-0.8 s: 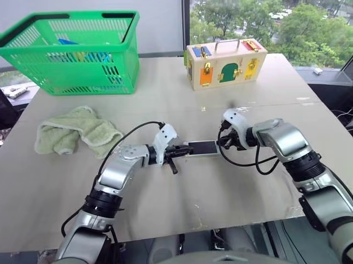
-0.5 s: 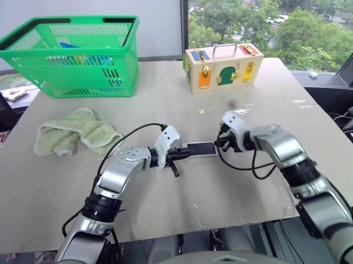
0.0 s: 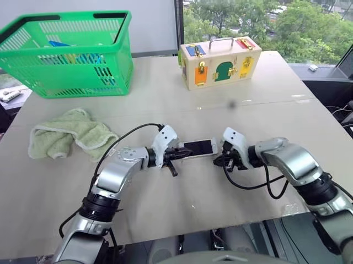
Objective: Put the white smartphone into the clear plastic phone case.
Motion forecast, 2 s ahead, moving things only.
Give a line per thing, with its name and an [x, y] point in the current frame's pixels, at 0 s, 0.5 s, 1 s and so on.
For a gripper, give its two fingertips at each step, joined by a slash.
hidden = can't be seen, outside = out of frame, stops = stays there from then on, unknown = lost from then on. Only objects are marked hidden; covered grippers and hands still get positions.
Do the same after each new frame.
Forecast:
left gripper: [192, 151]/[190, 154] [192, 149]/[189, 152] [191, 150]/[189, 153] [190, 143]/[185, 141] [188, 138]/[178, 129]
right gripper: [213, 162]/[216, 163] [215, 153]/[217, 154] [215, 149]/[216, 151] [222, 137]/[219, 143] [234, 127]/[223, 142]

